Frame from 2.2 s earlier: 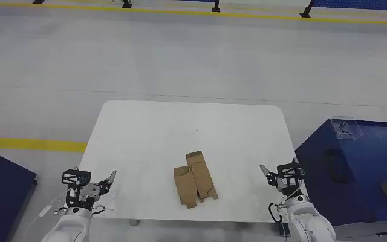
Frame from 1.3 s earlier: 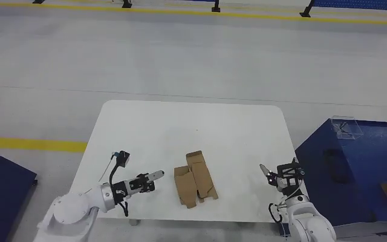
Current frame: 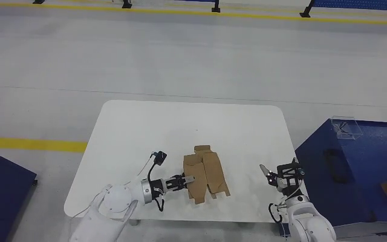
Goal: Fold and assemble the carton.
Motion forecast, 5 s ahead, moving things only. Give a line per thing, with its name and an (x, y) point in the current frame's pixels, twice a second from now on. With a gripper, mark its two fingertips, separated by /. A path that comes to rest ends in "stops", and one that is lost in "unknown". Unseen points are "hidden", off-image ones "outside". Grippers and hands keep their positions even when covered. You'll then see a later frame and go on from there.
brown cardboard carton: (205, 175) (209, 177) (212, 179) (216, 182) (219, 186) (220, 185) (215, 163) (207, 155) (224, 146) (245, 121) (224, 134)
robot's left gripper: (195, 178)/(195, 178) (201, 182)/(202, 182) (200, 181)/(200, 181) (205, 186)/(205, 186) (204, 189)/(204, 189) (164, 176)/(158, 166) (162, 176)/(155, 164) stops
robot's right gripper: (258, 166)/(294, 159) (258, 166)/(294, 159) (271, 150)/(287, 151) (237, 172)/(229, 178) (226, 180)/(226, 180) (227, 179)/(227, 179) (240, 158)/(239, 157) (219, 162)/(219, 162) (243, 140)/(242, 140) (228, 137)/(228, 137) (236, 147)/(235, 147)

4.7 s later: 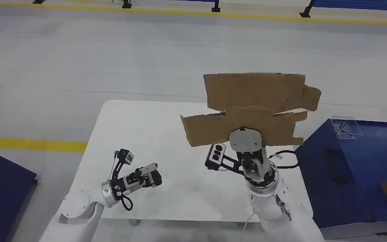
brown cardboard carton: (250, 110) (206, 150) (215, 133) (249, 113) (215, 137) (244, 130) (221, 138) (205, 137) (227, 115) (226, 123) (210, 152)
robot's left gripper: (162, 176)/(155, 164) (162, 176)/(155, 164) (162, 176)/(155, 164) (162, 176)/(155, 164) (162, 176)/(155, 164) (162, 176)/(155, 164) (162, 176)/(155, 164) (162, 176)/(155, 164) (162, 176)/(155, 164) (162, 176)/(155, 164) (150, 170)/(138, 156)
robot's right gripper: (241, 126)/(241, 126) (226, 151)/(226, 150) (217, 144)/(217, 144) (243, 114)/(243, 114) (212, 158)/(213, 158) (238, 136)/(239, 136) (208, 151)/(208, 150) (210, 150)/(210, 150) (220, 133)/(219, 133) (263, 112)/(263, 113) (216, 165)/(216, 165)

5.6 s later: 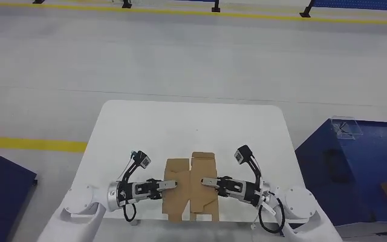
brown cardboard carton: (191, 187) (189, 188) (192, 198) (192, 199) (194, 189) (203, 180) (211, 171) (215, 160) (216, 157) (219, 154) (230, 151)
robot's left gripper: (178, 188)/(175, 183) (176, 184)/(176, 184) (180, 196)/(180, 196) (179, 199)/(179, 199) (177, 196)/(169, 204) (197, 200)/(189, 237) (198, 188)/(190, 221) (190, 185)/(182, 216) stops
robot's right gripper: (200, 181)/(200, 181) (218, 154)/(210, 170) (223, 151)/(209, 179) (207, 168)/(207, 169) (208, 164)/(208, 164) (206, 157)/(205, 158) (220, 147)/(219, 147) (231, 139)/(230, 139) (231, 139)/(230, 139) (237, 134)/(237, 135) (239, 132)/(238, 132)

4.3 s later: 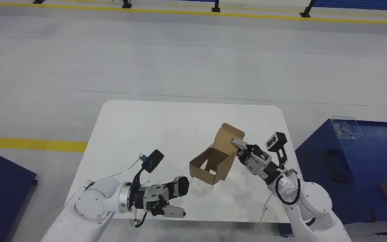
brown cardboard carton: (215, 157) (226, 149) (237, 153) (241, 156) (237, 159) (234, 164) (229, 169) (224, 168) (218, 166) (213, 166) (207, 166)
robot's left gripper: (190, 185)/(182, 216) (190, 185)/(182, 216) (179, 159)/(181, 204) (180, 146)/(212, 194) (175, 143)/(209, 183) (182, 150)/(217, 188) (186, 149)/(221, 185) (199, 152)/(216, 169) (204, 158)/(205, 158) (196, 150)/(196, 150) (200, 152)/(200, 153)
robot's right gripper: (231, 139)/(230, 139) (243, 129)/(242, 129) (239, 133)/(238, 134) (230, 137)/(230, 138) (225, 142)/(225, 142) (227, 141)/(227, 141) (223, 146)/(222, 146) (220, 147)/(220, 147) (229, 135)/(214, 163) (280, 117)/(248, 155) (286, 117)/(251, 156)

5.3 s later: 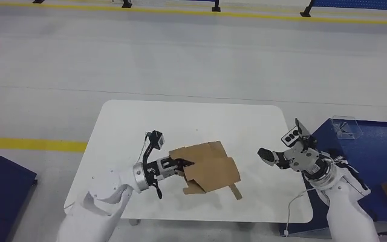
brown cardboard carton: (207, 169) (224, 167) (225, 174) (226, 174) (229, 174) (231, 175) (231, 174) (232, 165) (238, 149) (243, 143) (235, 158)
robot's left gripper: (199, 156)/(199, 155) (214, 167)/(214, 167) (218, 175)/(218, 175) (216, 174)/(216, 173) (217, 175)/(217, 174) (219, 182)/(219, 182) (218, 182)/(218, 182) (211, 188)/(214, 165) (203, 186)/(204, 149) (189, 163)/(199, 142) (188, 146)/(200, 140)
robot's right gripper: (299, 118)/(257, 154) (293, 128)/(256, 163) (270, 138)/(242, 179) (261, 131)/(235, 171) (259, 135)/(234, 180) (255, 127)/(230, 168) (239, 144)/(228, 167) (239, 143)/(238, 144) (246, 135)/(246, 135) (249, 139)/(249, 139) (237, 156)/(237, 156)

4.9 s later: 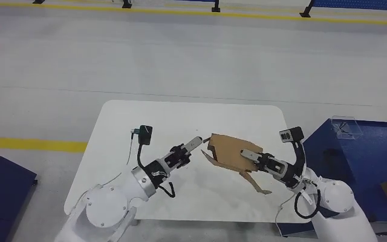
brown cardboard carton: (235, 155) (233, 166) (229, 175) (233, 172) (252, 164) (249, 169) (247, 176) (247, 178) (249, 176) stops
robot's left gripper: (187, 152)/(200, 138) (194, 154)/(211, 157) (207, 162)/(226, 168) (195, 151)/(210, 155) (187, 165)/(209, 166) (199, 173)/(228, 173) (207, 175)/(237, 176) (187, 160)/(212, 153) (187, 157)/(208, 149) (188, 171)/(210, 167) (203, 175)/(230, 175)
robot's right gripper: (240, 151)/(239, 151) (234, 168)/(234, 168) (232, 171)/(232, 171) (237, 168)/(237, 168) (262, 156)/(262, 156) (257, 164)/(256, 164) (255, 166)/(254, 166) (252, 164)/(251, 165) (264, 156)/(264, 156) (267, 149)/(266, 149) (260, 162)/(260, 163)

